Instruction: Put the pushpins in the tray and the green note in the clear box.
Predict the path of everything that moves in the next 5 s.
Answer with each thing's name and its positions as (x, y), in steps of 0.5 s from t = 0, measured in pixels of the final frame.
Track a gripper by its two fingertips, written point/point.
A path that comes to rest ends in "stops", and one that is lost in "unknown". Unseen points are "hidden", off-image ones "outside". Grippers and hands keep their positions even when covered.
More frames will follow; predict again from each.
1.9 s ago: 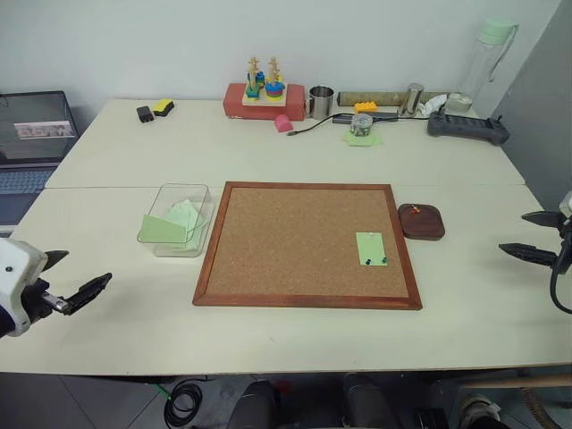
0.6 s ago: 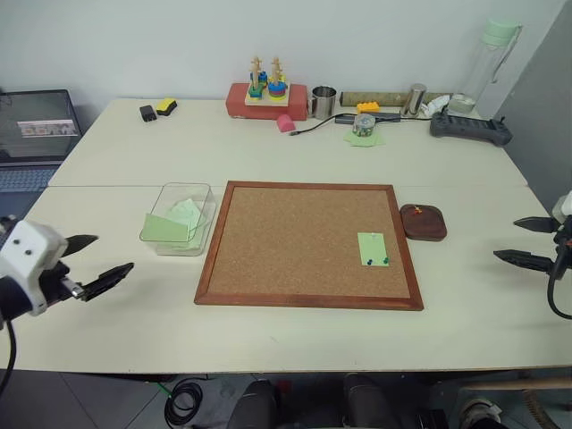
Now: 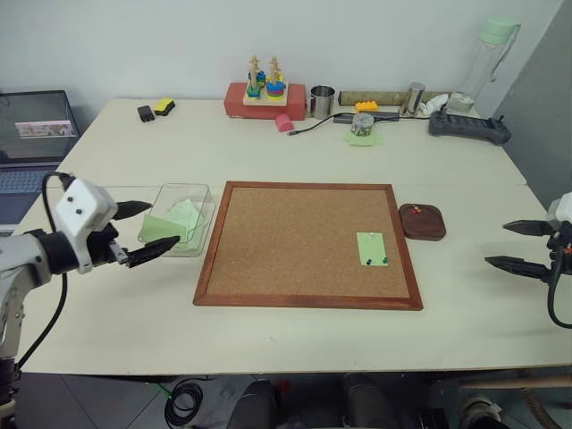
white pushpin: (372, 235) (372, 235) (372, 235) (372, 235) (372, 235) (380, 226) (395, 210) (422, 203) (432, 221) (435, 230) (435, 232)
left gripper: (152, 206)/(181, 238) (246, 207)/(261, 231) (290, 231)/(295, 237) (299, 236)/(302, 239) stops
right gripper: (502, 226)/(484, 259) (478, 221)/(462, 258) (407, 214)/(391, 248) (379, 218)/(367, 245) (373, 226)/(368, 238) (379, 224)/(378, 227) (393, 208)/(392, 211) (420, 201)/(420, 204) (429, 214)/(427, 220) (425, 203)/(410, 219) (404, 240)/(387, 256)

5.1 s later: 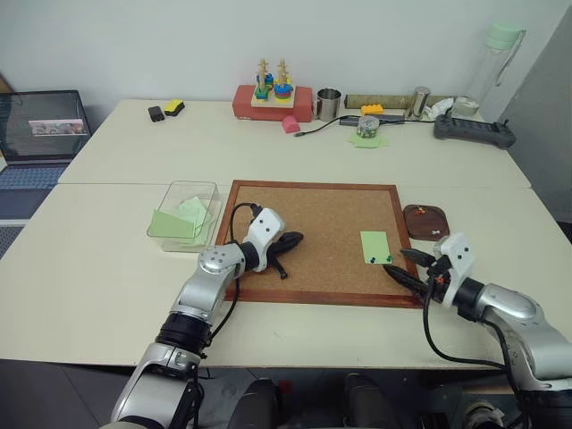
green paper note: (374, 248) (374, 248) (374, 248) (374, 248) (374, 248) (374, 248) (375, 248) (376, 248) (372, 225) (366, 203) (346, 190)
green pushpin: (387, 260) (387, 260) (388, 255) (401, 240) (419, 226) (418, 223) (418, 223) (418, 223) hidden hidden hidden
blue pushpin: (372, 261) (372, 261) (372, 261) (372, 261) (372, 261) (372, 261) (372, 261) (372, 261) (369, 240) (363, 221) (346, 214)
left gripper: (300, 234)/(303, 237) (301, 234)/(304, 237) (301, 234)/(304, 237) (301, 234)/(304, 237) (301, 235)/(304, 238) (301, 235)/(304, 238) (301, 236)/(304, 239) (301, 237)/(304, 239) (301, 237)/(304, 240) (301, 219)/(310, 225) (326, 203)/(344, 209)
right gripper: (399, 250)/(382, 265) (391, 251)/(381, 261) (388, 250)/(384, 254) (399, 237)/(398, 240) (418, 223)/(416, 225) (418, 222)/(408, 230) (397, 239)/(391, 244) (375, 255)/(373, 259) (367, 237)/(366, 240) (361, 218)/(360, 222) (344, 213)/(343, 215)

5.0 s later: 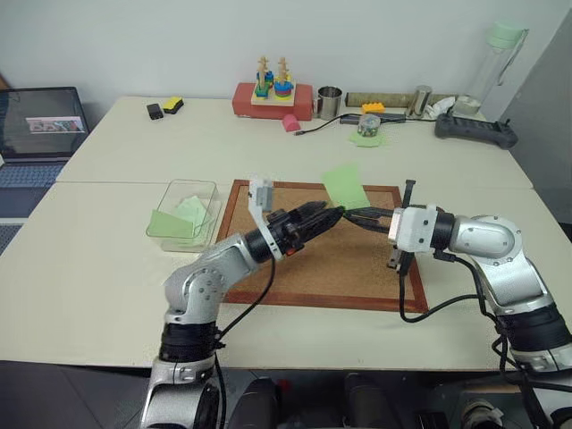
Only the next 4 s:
green paper note: (346, 190) (340, 194) (337, 198) (331, 209) (328, 214) (320, 211) (286, 184) (171, 168) (185, 222)
blue pushpin: (346, 214) (341, 220) (340, 223) (367, 221) (403, 223) (425, 224) hidden hidden hidden
left gripper: (326, 203)/(344, 209) (330, 200)/(347, 203) (341, 207)/(343, 209) (335, 215)/(337, 217) (332, 220)/(334, 221) (325, 216)/(326, 218) (290, 190)/(291, 192) (173, 177)/(177, 178) (155, 189)/(176, 191)
right gripper: (344, 213)/(343, 215) (340, 218)/(339, 222) (338, 221)/(337, 223) (365, 218)/(363, 221) (402, 220)/(398, 223) (427, 209)/(414, 220) (415, 178)/(399, 207) (349, 180)/(343, 216) (347, 183)/(341, 220)

